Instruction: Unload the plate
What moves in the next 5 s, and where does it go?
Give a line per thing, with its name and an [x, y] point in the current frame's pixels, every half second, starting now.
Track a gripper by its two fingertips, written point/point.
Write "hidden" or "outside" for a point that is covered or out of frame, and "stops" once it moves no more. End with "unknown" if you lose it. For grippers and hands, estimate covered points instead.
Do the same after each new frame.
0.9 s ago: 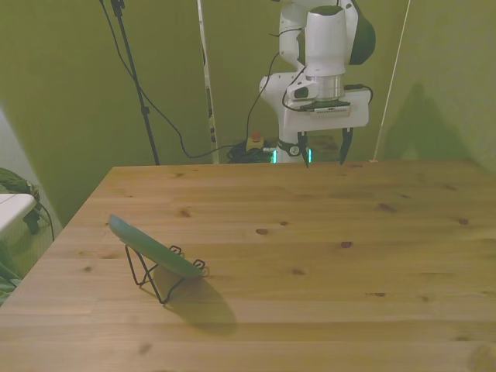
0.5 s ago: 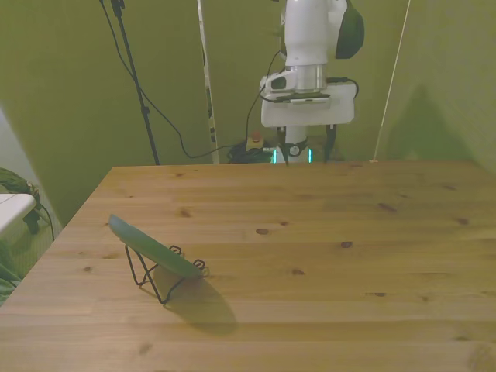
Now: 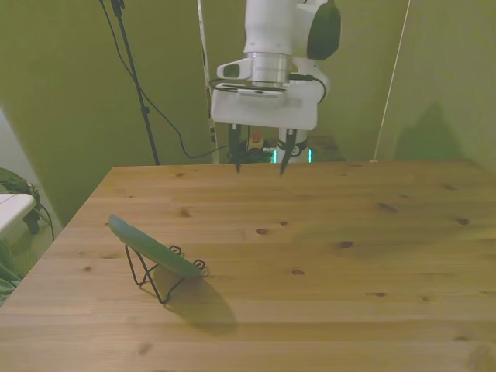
green plate: [156, 247] [156, 247] [156, 247] [156, 247] [156, 247] [156, 247] [157, 247] [157, 247] [158, 249] [173, 248] [225, 217]
black wire plate stand: [163, 273] [163, 273] [163, 273] [163, 273] [163, 273] [163, 273] [164, 273] [164, 273] [165, 274] [174, 277] [181, 276]
gripper: [236, 170]/[275, 174] [190, 163]/[231, 170] [146, 171]/[191, 183] [92, 166]/[141, 179] [87, 198]/[137, 201] [113, 227]/[163, 225] [107, 231]/[159, 227] [98, 235]/[150, 230] [111, 233]/[140, 230] [121, 231]/[128, 230] [132, 219]/[132, 219]

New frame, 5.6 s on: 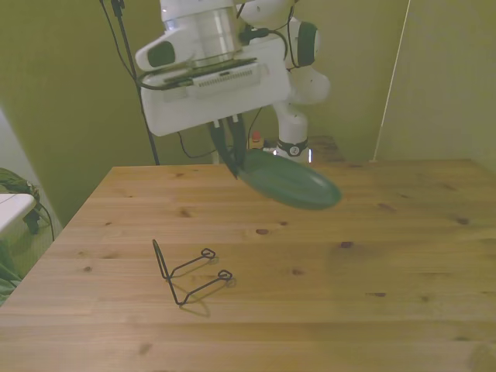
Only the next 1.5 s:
green plate: [288, 180] [302, 202] [316, 225] [324, 239]
gripper: [244, 172]/[244, 172] [269, 211]/[269, 211] [274, 247]/[274, 247] [282, 226]/[282, 226]

